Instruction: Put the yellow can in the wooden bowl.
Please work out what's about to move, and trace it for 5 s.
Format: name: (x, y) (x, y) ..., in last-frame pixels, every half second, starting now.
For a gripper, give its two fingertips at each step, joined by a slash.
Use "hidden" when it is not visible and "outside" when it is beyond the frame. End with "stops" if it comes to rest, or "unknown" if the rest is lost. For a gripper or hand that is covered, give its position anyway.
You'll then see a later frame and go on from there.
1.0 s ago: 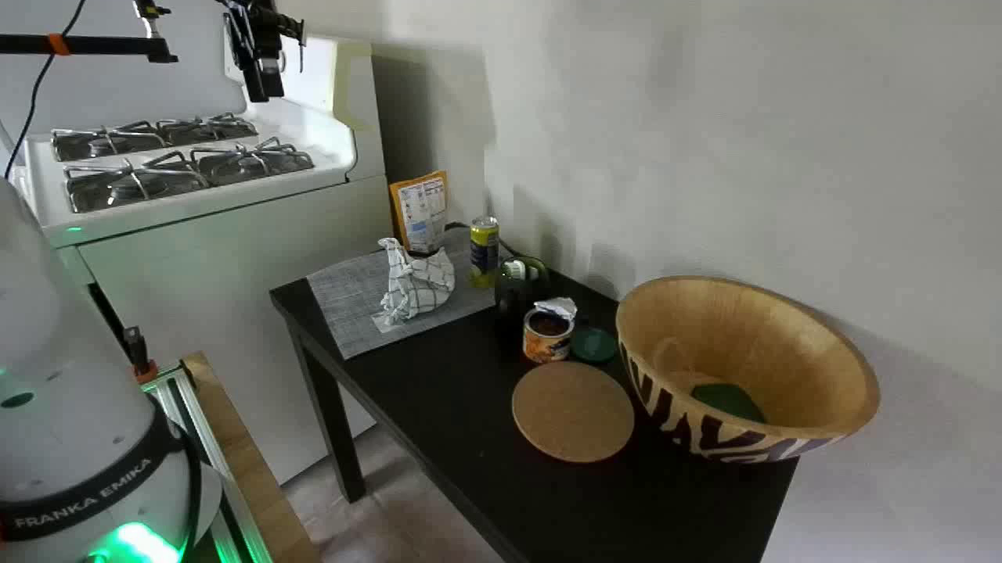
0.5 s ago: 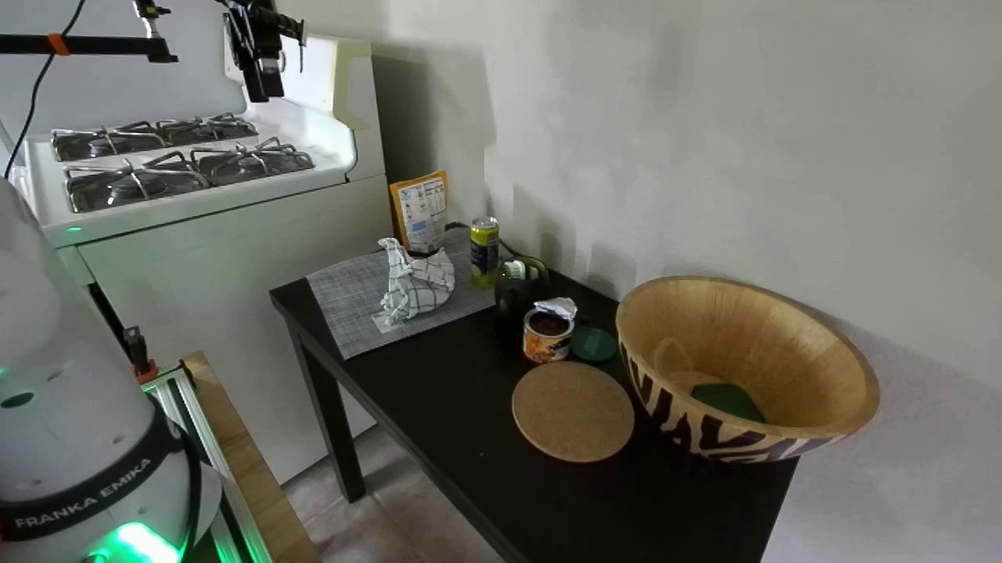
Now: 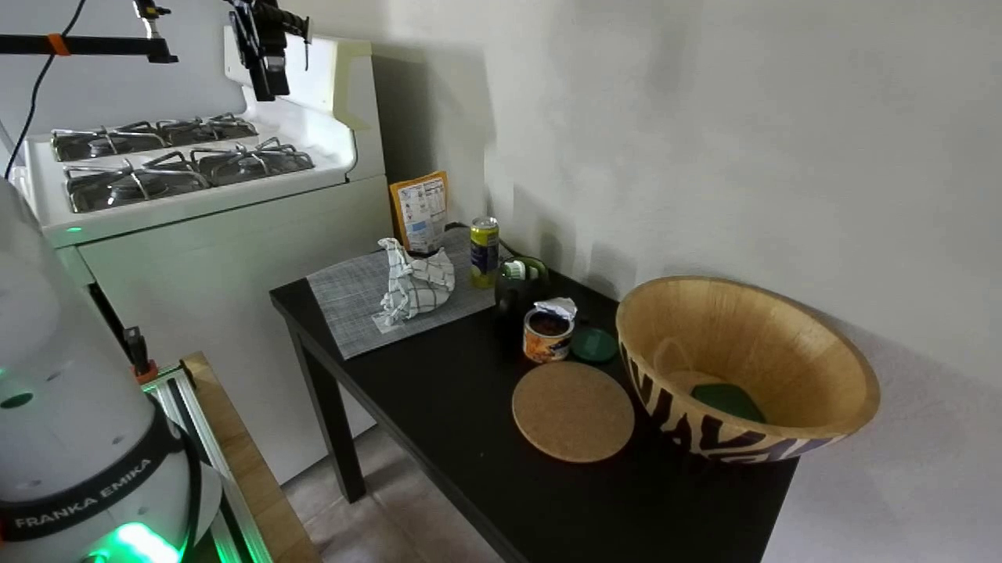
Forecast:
gripper: (284, 95)/(271, 101) (347, 90)/(329, 93) (419, 109)/(389, 95) (431, 115)/(400, 100) (457, 151)/(419, 136) (477, 193)/(441, 175) (496, 224)/(462, 205) (506, 231)/(474, 213) (502, 230)/(469, 214) (500, 238)/(472, 225) (495, 236)/(473, 226)

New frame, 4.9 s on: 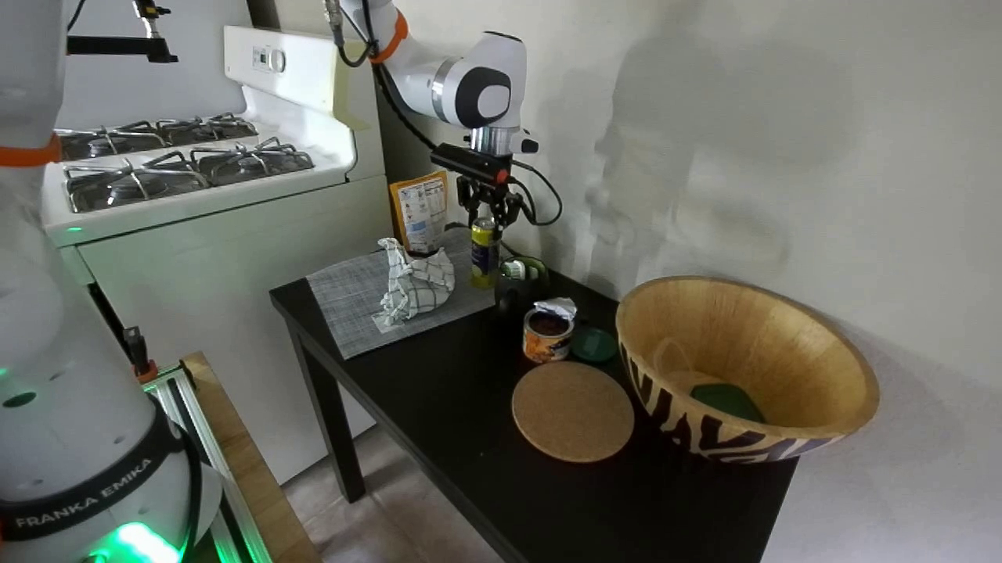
yellow and blue can: (484, 253) (466, 219) (481, 167) (576, 175) (641, 219) (678, 239) (746, 266) (803, 303) (802, 320) (777, 326) (756, 346)
gripper: (497, 238)/(475, 228) (477, 197)/(453, 189) (492, 139)/(467, 133) (593, 140)/(564, 129) (653, 185)/(620, 166) (687, 206)/(651, 185) (769, 236)/(727, 216) (843, 280)/(790, 258) (851, 312)/(794, 288) (804, 311)/(755, 287) (793, 326)/(747, 301)

